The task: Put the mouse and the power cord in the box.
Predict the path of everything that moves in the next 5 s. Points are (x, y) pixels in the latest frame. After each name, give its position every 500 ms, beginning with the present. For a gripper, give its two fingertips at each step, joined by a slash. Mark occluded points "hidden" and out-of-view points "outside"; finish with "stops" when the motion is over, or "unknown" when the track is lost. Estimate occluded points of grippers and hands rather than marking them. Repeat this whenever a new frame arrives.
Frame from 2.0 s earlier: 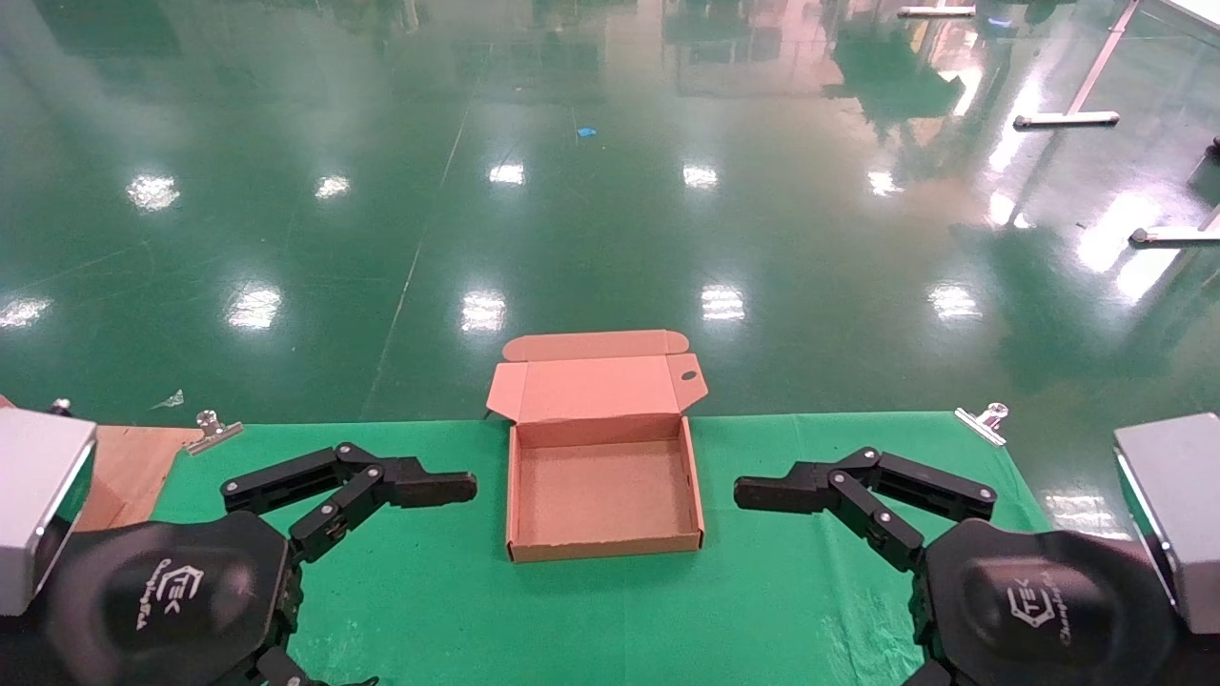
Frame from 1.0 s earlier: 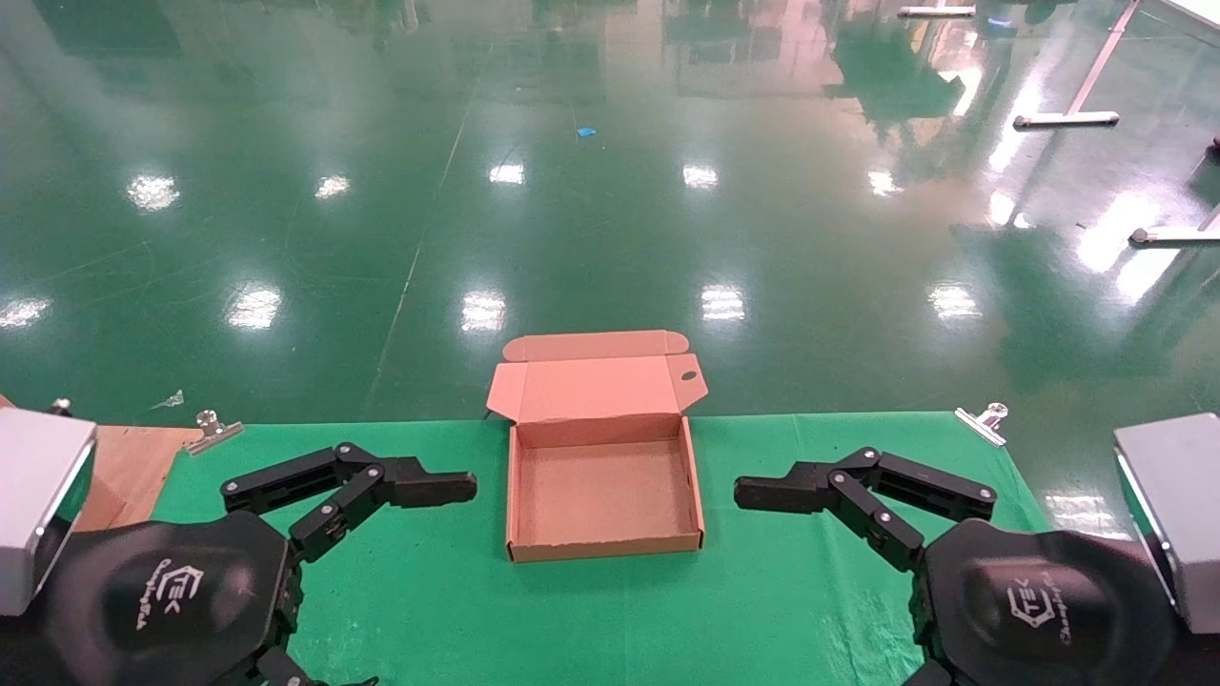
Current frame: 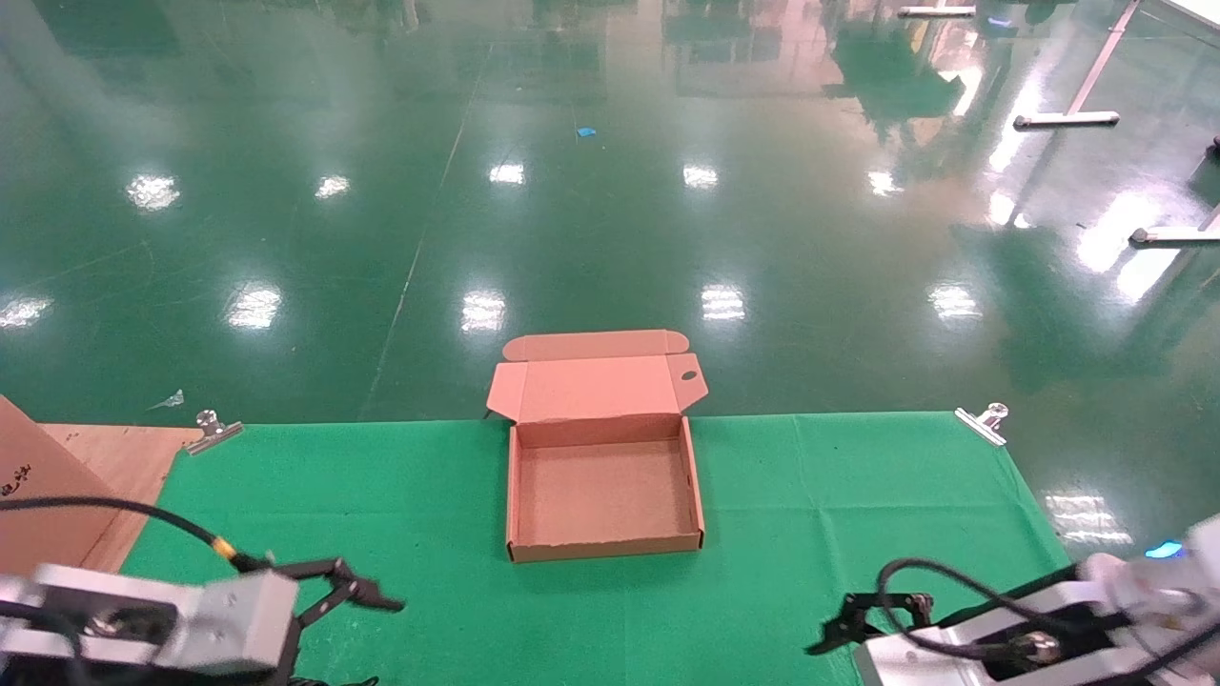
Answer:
black bundled power cord: (309, 684) (309, 684) (309, 684) (309, 684) (309, 684) (309, 684) (309, 684) (320, 657) (386, 510) (471, 335) (508, 313)
black wired mouse: hidden (1073, 676) (1073, 676) (1073, 676) (1073, 676) (1073, 676) (1073, 676) (1024, 656) (880, 523) (731, 364) (729, 366)
robot's left gripper: outside/(407, 612) outside/(322, 633) outside/(303, 653) outside/(296, 659) outside/(299, 652) outside/(303, 661) outside (298, 684)/(307, 663) (352, 531)/(360, 511) (451, 369)/(458, 349) (496, 329)/(502, 311)
robot's right gripper: outside/(827, 683) outside/(902, 676) outside outside outside outside outside outside/(919, 679) (846, 496)/(841, 487) (732, 331)/(728, 323) (684, 274)/(681, 266)

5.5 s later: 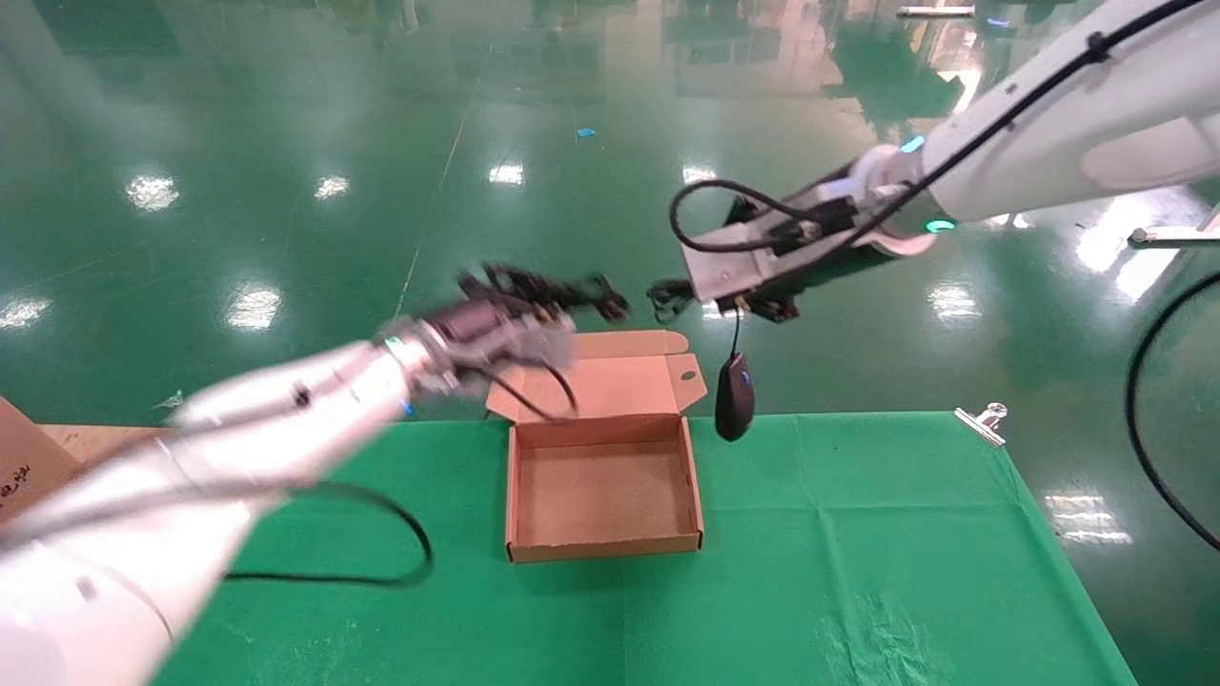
black bundled power cord: (545, 292) (588, 404) (600, 463) (597, 473) stops
black wired mouse: (726, 368) (750, 420) (730, 406) (734, 465) (585, 387) (580, 477) (585, 493) (593, 490) stops
robot's left gripper: (544, 325)/(546, 309) (586, 425)/(589, 410) (587, 439)/(591, 418) (552, 437)/(558, 393) (464, 425)/(452, 356) (407, 435)/(386, 364) (403, 436)/(382, 366) (414, 436)/(392, 365) (459, 437)/(429, 362) (485, 451)/(454, 364) (488, 510)/(465, 397)
robot's right gripper: (714, 312)/(711, 304) (743, 368)/(740, 361) (749, 392)/(746, 384) (705, 398)/(702, 391) (603, 378)/(600, 370) (581, 449)/(578, 442) (619, 478)/(616, 470) (611, 500)/(605, 480) (581, 576)/(580, 518) (580, 608)/(595, 515) (641, 630)/(659, 509)

